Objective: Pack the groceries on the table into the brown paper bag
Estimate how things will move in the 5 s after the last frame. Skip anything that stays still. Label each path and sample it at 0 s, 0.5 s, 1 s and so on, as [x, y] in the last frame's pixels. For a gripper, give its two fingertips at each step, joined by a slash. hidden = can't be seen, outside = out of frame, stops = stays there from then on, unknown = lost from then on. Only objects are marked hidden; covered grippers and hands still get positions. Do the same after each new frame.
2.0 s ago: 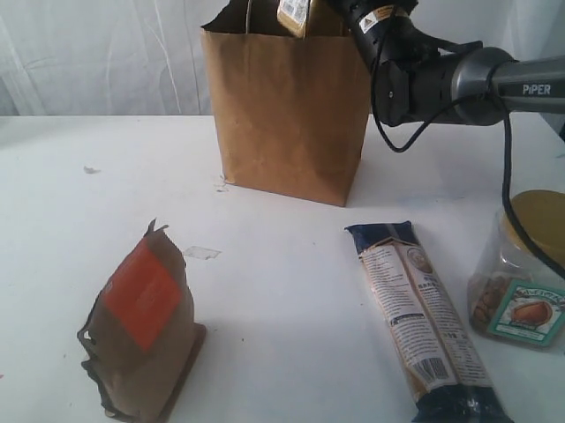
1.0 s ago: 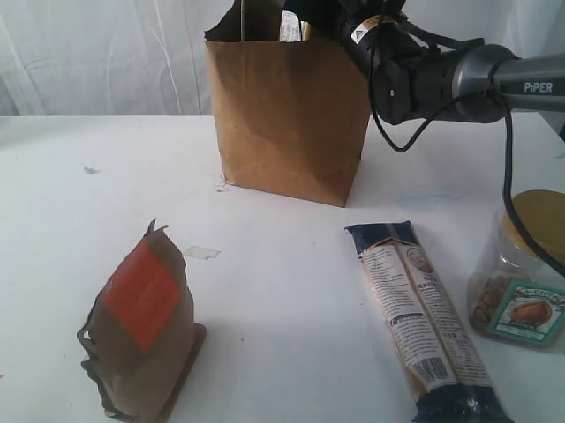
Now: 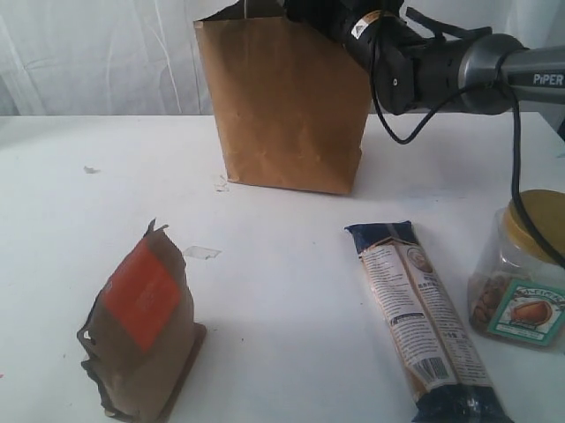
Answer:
robot's right gripper: outside outside [355, 126]/[425, 121] [394, 240]/[463, 223] [389, 293]/[428, 271] outside outside outside outside outside outside

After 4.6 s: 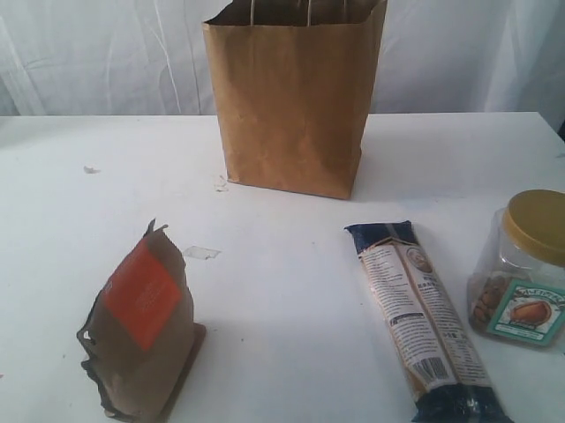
robot's left gripper: outside outside outside outside outside outside [96, 173]/[100, 174] [131, 135]/[205, 158] [122, 181]/[197, 210] [133, 244]/[205, 271] [152, 282]/[220, 314]

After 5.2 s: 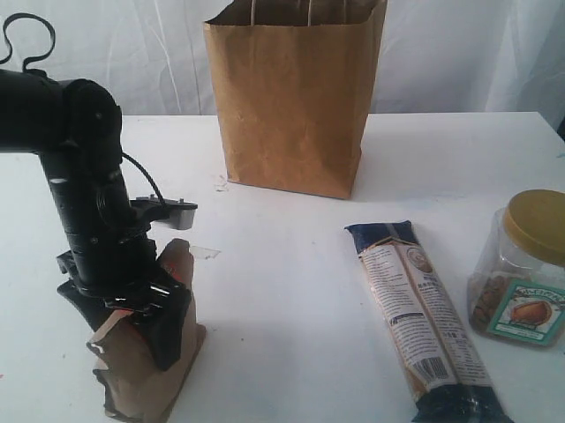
brown pouch with orange label: [148, 338] [141, 338] [110, 156] [72, 9] hidden hidden hidden [340, 3] hidden hidden hidden
robot's left gripper: [150, 291]/[218, 318] [154, 304]/[202, 322] [122, 149]/[166, 170] outside outside outside outside outside outside outside outside

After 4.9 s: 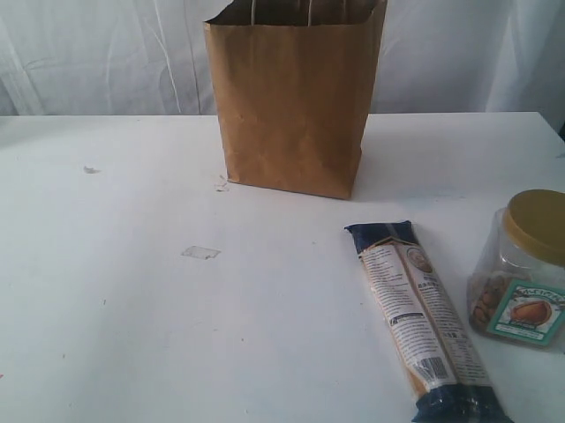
brown pouch with orange label: hidden hidden hidden [237, 4] [252, 9] [266, 17] [280, 25] [291, 31] hidden hidden hidden

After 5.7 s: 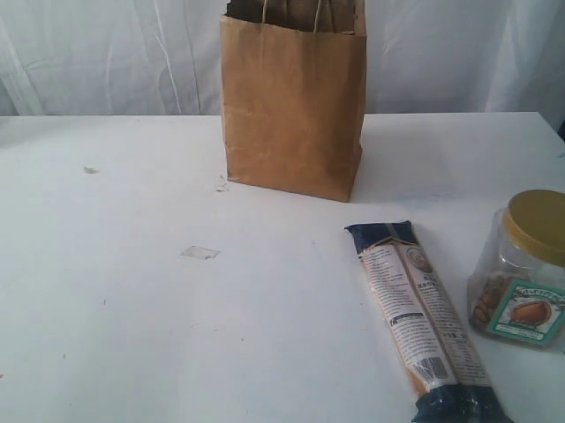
spaghetti packet with blue ends: [423, 324] [423, 324] [423, 324] [423, 324] [423, 324] [423, 324] [423, 324] [423, 324] [409, 323] [395, 322] [395, 322]
nut jar with gold lid: [528, 270] [528, 270] [528, 270] [528, 270] [528, 270] [526, 264] [513, 238] [502, 216] [495, 239] [486, 259] [484, 256]
robot's right gripper: outside outside outside outside outside [499, 349]/[499, 349] [446, 271]/[446, 271] [507, 100]/[508, 100] [527, 146]/[527, 146] [515, 353]/outside [476, 322]/[558, 278]

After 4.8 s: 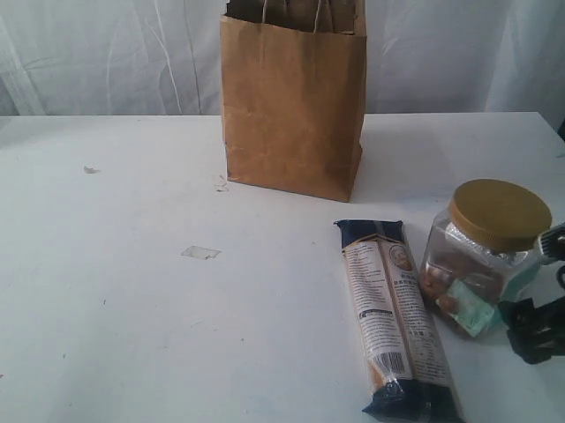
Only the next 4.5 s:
spaghetti packet with blue ends: [395, 322] [395, 322] [381, 320] stops
nut jar with gold lid: [484, 256] [483, 253] [456, 240] [455, 232] [461, 226] [466, 221] [465, 221] [465, 206] [460, 188] [450, 180]
robot's right gripper: [505, 313]/outside [466, 286]/[554, 252] [429, 287]/[502, 250] [467, 269]/[539, 247] [471, 267]/[548, 267] [482, 278]/outside [414, 321]/[462, 312] [431, 257]/[431, 257] [400, 205]/[401, 205] [426, 222]/[426, 222]

